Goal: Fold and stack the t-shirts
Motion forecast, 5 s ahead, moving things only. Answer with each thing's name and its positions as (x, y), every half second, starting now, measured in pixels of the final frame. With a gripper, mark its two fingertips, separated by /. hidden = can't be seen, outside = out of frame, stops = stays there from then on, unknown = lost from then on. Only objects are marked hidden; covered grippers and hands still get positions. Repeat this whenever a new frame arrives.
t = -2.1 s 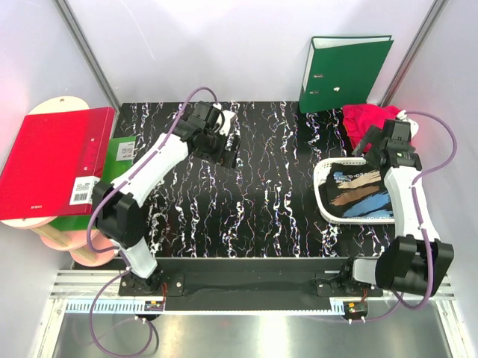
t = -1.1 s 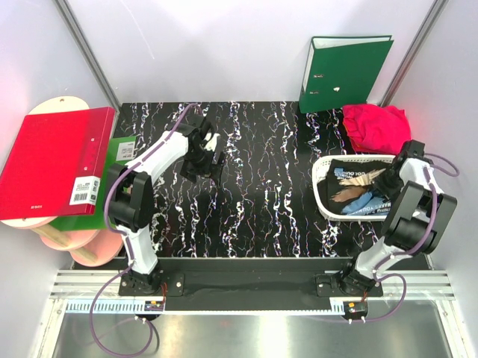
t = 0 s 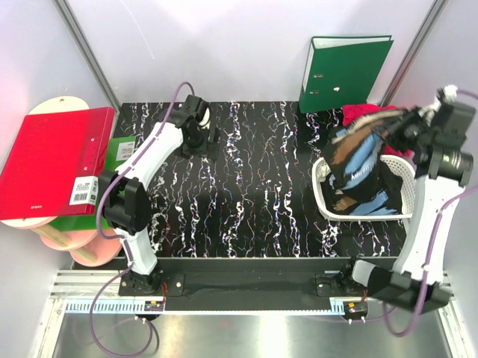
black printed t-shirt: (360, 153) (268, 133) (274, 193) (274, 194) (274, 194) (274, 194) (268, 188) (248, 169) (222, 144) (279, 176) (240, 175)
robot's left gripper: (190, 159)/(215, 161) (184, 152)/(209, 152) (186, 147)/(212, 147) (245, 185)/(263, 187) (261, 187)/(261, 187) (253, 179)/(270, 182) (261, 181)/(261, 181) (237, 114)/(237, 114) (248, 98)/(248, 98) (263, 117)/(263, 117) (214, 137)/(214, 137)
robot's right gripper: (375, 126)/(375, 126) (281, 114)/(281, 114) (275, 169)/(296, 177) (282, 141)/(306, 148) (283, 153)/(307, 160) (284, 156)/(307, 162) (284, 157)/(307, 163) (284, 160)/(308, 165) (284, 166)/(307, 172) (329, 165)/(353, 176) (311, 162)/(332, 173)

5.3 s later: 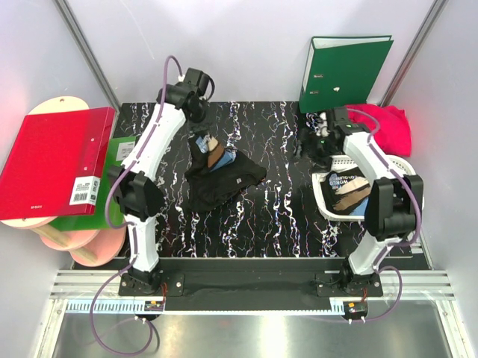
black printed t-shirt: (220, 175) (220, 174) (220, 174) (229, 167) (252, 148) (275, 124) (246, 136) (220, 156) (243, 159) (269, 159) (295, 160)
robot's left gripper: (206, 134)/(206, 134) (180, 129)/(180, 129) (163, 123)/(186, 113) (161, 124)/(185, 114) (170, 129)/(195, 120) (182, 140)/(206, 133) (182, 138)/(206, 131) (161, 124)/(188, 116) (169, 134)/(195, 128) (226, 164)/(249, 164) (240, 177)/(261, 178)
robot's right gripper: (290, 162)/(308, 171) (267, 182)/(283, 191) (255, 178)/(269, 186) (256, 178)/(256, 178) (266, 98)/(266, 98) (266, 75)/(266, 75) (244, 59)/(244, 59) (221, 75)/(221, 75) (329, 98)/(329, 98) (308, 102)/(335, 105) (307, 105)/(334, 108)

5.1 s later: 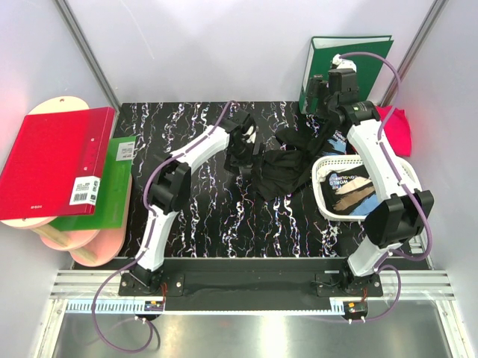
black printed t-shirt: (297, 160) (297, 160) (263, 147) (246, 151) (246, 151) (246, 151) (248, 150) (253, 129) (253, 128) (255, 152) (243, 177)
robot's left gripper: (240, 176)/(262, 177) (254, 177)/(254, 177) (188, 134)/(188, 134) (195, 173)/(195, 173) (194, 177)/(194, 177) (195, 175)/(195, 175) (193, 166)/(193, 166) (179, 151)/(179, 151) (168, 129)/(168, 129) (137, 122)/(137, 122) (150, 110)/(150, 110)
robot's right gripper: (307, 106)/(333, 109) (308, 111)/(334, 114) (298, 121)/(324, 124) (270, 144)/(288, 148) (239, 132)/(256, 134) (243, 143)/(249, 144) (251, 139)/(251, 139) (295, 76)/(295, 76) (314, 82)/(314, 82) (357, 112)/(357, 112) (327, 102)/(327, 102)

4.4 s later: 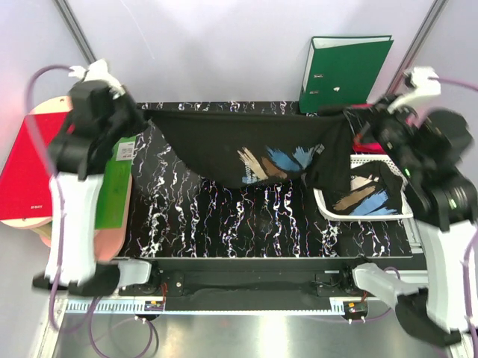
black printed t-shirt: (258, 148) (245, 174) (239, 162) stops
robot's left gripper: (147, 119)/(147, 119) (137, 112)/(137, 112) (171, 107)/(171, 107) (165, 133)/(183, 123) (164, 131)/(183, 120) (185, 144)/(205, 135) (184, 143)/(203, 132) (185, 146)/(193, 141) (189, 148)/(189, 148) (189, 154)/(189, 154) (190, 159)/(190, 159)
robot's right gripper: (349, 105)/(349, 105) (341, 106)/(341, 106) (291, 94)/(291, 94) (273, 101)/(293, 101) (275, 106)/(299, 105) (273, 127)/(295, 128) (268, 121)/(290, 122) (274, 102)/(293, 106) (274, 108)/(290, 113) (286, 95)/(302, 102) (279, 92)/(290, 101)

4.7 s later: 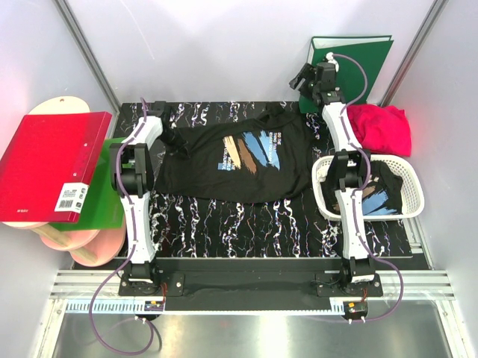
robot's left gripper: (189, 157)/(189, 157) (191, 160)/(191, 160) (192, 160)/(192, 160) (193, 160)/(193, 160) (190, 161)/(190, 161) (187, 154)/(187, 154) (187, 155)/(187, 155) (188, 156)/(188, 156) (188, 156)/(188, 156) (187, 152)/(187, 152) (172, 148)/(172, 148)
robot's right gripper: (289, 83)/(304, 92) (270, 98)/(281, 107) (267, 121)/(270, 123) (266, 119)/(266, 119) (275, 116)/(275, 116) (276, 152)/(295, 159) (271, 118)/(286, 123) (274, 134)/(282, 137) (278, 138)/(278, 138) (285, 128)/(285, 128) (300, 160)/(300, 160)

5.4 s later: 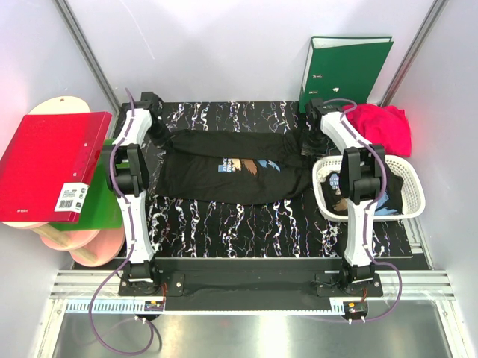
robot's left gripper: (172, 151)/(172, 151) (166, 165)/(184, 154) (171, 162)/(190, 151) (171, 162)/(190, 151) (171, 162)/(190, 151) (171, 162)/(190, 151) (184, 155)/(184, 155) (186, 147)/(186, 147) (187, 151)/(187, 151) stops
robot's right gripper: (306, 162)/(312, 163) (299, 144)/(322, 148) (281, 125)/(295, 129) (286, 138)/(287, 138) (302, 140)/(302, 140) (316, 136)/(316, 136) (296, 119)/(296, 119) (283, 140)/(283, 140) (292, 142)/(292, 142) (305, 142)/(305, 142) (316, 139)/(316, 139)

